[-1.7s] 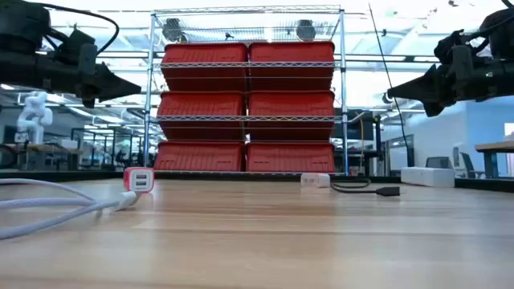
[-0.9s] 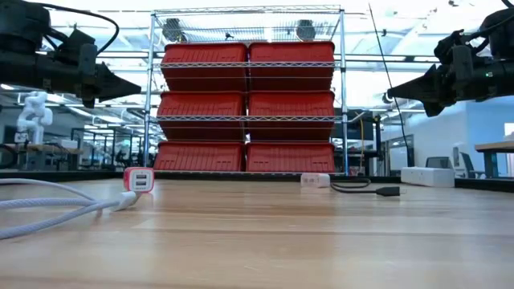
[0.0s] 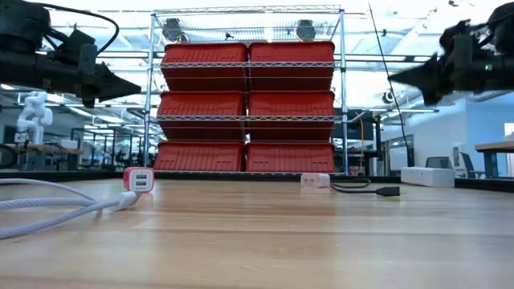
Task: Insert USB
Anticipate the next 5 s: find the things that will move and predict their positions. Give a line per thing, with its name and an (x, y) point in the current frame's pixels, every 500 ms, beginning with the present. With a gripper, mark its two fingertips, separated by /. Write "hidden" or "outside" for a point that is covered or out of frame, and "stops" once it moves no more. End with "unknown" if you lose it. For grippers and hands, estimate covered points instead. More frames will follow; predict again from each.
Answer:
pale pink charger: (315, 180) (315, 180) (312, 180) (308, 180) (303, 180) (300, 180) (300, 180) (307, 166) (323, 137) (392, 115) (424, 135)
robot's right gripper: (386, 76)/(386, 76) (399, 23)/(399, 23) (350, 72)/(350, 75) (330, 149)/(330, 149) (325, 186)/(325, 186) (307, 148)/(310, 151) (297, 171)/(312, 174) (299, 183)/(308, 182) (336, 129)/(338, 126) (406, 107)/(402, 104) (436, 129)/(429, 127)

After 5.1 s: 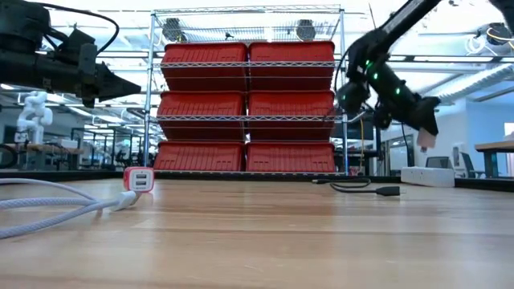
pale pink charger: (426, 138) (426, 152) (430, 155) (433, 159) (433, 159) (433, 159) (433, 159) (433, 159) (431, 159) (429, 159) (425, 159)
robot's left gripper: (140, 93)/(141, 92) (140, 93)/(141, 92) (140, 93)/(141, 92) (140, 93)/(141, 92) (140, 93)/(141, 92) (140, 93)/(141, 92) (140, 93)/(141, 92) (140, 93)/(141, 92) (141, 86)/(141, 86) (143, 73)/(143, 72) (145, 82)/(145, 81)
robot's right gripper: (436, 132)/(429, 131) (435, 145)/(426, 144) (443, 149)/(433, 149) (443, 155)/(432, 155) (449, 156)/(429, 154) (435, 144)/(420, 141) (418, 139)/(416, 136) (433, 138)/(433, 138) (440, 155)/(440, 155) (434, 156)/(434, 156) (429, 157)/(429, 157)

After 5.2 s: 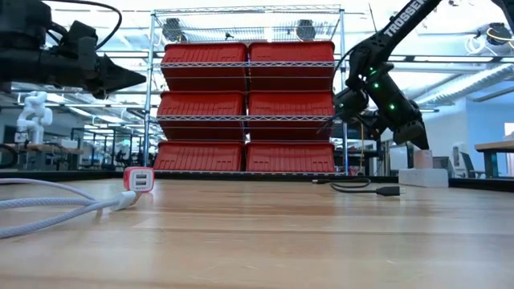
pale pink charger: (423, 159) (398, 157) (341, 157) (331, 157) stops
white power strip: (423, 177) (399, 177) (344, 177) (335, 177) stops
black USB cable: (359, 188) (359, 188) (337, 188) (328, 187) (326, 186) (323, 186) (323, 186) (322, 186) (317, 179) (308, 160) (302, 149)
robot's left gripper: (147, 82)/(147, 82) (149, 83)/(149, 83) (149, 84)/(149, 84) (149, 84)/(149, 84) (151, 98)/(151, 98) (152, 104)/(152, 104) (156, 93)/(156, 92) (157, 105)/(157, 102) (159, 110)/(160, 104) (190, 97)/(191, 88) (235, 108)/(239, 100)
robot's right gripper: (426, 157)/(426, 157) (397, 155)/(397, 155) (343, 149)/(343, 149) (325, 129)/(325, 129) (284, 154)/(286, 155) (291, 182)/(294, 181) (288, 174)/(288, 174) (292, 180)/(295, 180) (286, 160)/(286, 160) (268, 116)/(268, 116) (262, 102)/(262, 102)

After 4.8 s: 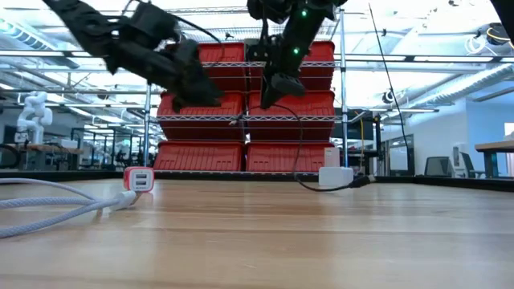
pale pink charger: (332, 157) (332, 157) (332, 157) (332, 157) (332, 157) (332, 157) (326, 157) (305, 154) (306, 155) (305, 155) (297, 154)
white power strip: (336, 177) (336, 177) (336, 177) (336, 177) (336, 177) (336, 177) (330, 177) (309, 177) (310, 177) (309, 177) (301, 177)
black USB cable: (302, 149) (301, 147) (300, 146) (298, 137) (293, 116) (278, 108) (267, 100) (278, 84) (290, 82) (319, 90) (313, 118)
robot's left gripper: (222, 106)/(225, 98) (247, 105)/(251, 97) (254, 112)/(255, 110) (259, 102)/(259, 102) (265, 66)/(265, 65) (258, 54)/(258, 53) (246, 72)/(246, 71) (258, 30)/(258, 30) (268, 33)/(268, 33) (290, 31)/(290, 31) (294, 71)/(294, 71)
robot's right gripper: (263, 105)/(263, 105) (261, 101)/(261, 101) (264, 103)/(264, 103) (272, 69)/(272, 68) (297, 49)/(297, 52) (345, 134)/(345, 134) (337, 166)/(337, 166) (314, 166)/(314, 166) (345, 124)/(345, 124) (332, 151)/(332, 151) (310, 173)/(310, 173)

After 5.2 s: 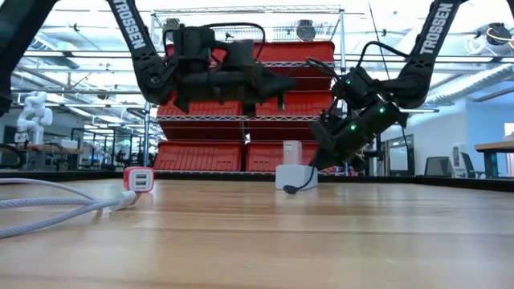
pale pink charger: (292, 153) (292, 153) (288, 153) (282, 153) (277, 153) (275, 153) (275, 153) (273, 153) (269, 153) stops
white power strip: (296, 177) (296, 177) (292, 177) (287, 177) (283, 177) (281, 177) (281, 177) (279, 177) (276, 177) stops
black USB cable: (312, 127) (312, 133) (311, 139) (310, 141) (310, 143) (310, 144) (309, 145) stops
robot's left gripper: (296, 82)/(296, 82) (297, 100)/(297, 100) (294, 110)/(294, 110) (293, 113)/(294, 112) (296, 113)/(296, 112) (295, 114)/(295, 114) (293, 115)/(293, 115) (293, 119)/(294, 119) (283, 134)/(283, 134) (282, 142)/(282, 142) (283, 145)/(283, 145)
robot's right gripper: (306, 172)/(306, 172) (307, 171)/(307, 171) (303, 171)/(303, 171) (294, 170)/(294, 170) stops

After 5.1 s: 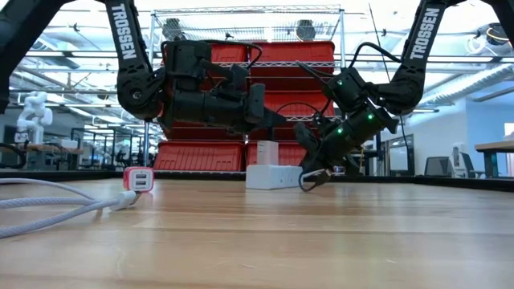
robot's left gripper: (282, 145)/(282, 145) (277, 156)/(282, 155) (274, 137)/(280, 135) (270, 128)/(274, 125) (271, 121)/(271, 121) (271, 120)/(274, 117) (274, 124)/(276, 121) (274, 131)/(274, 131) (276, 118)/(277, 115) (277, 125)/(278, 123) (279, 131)/(279, 130)

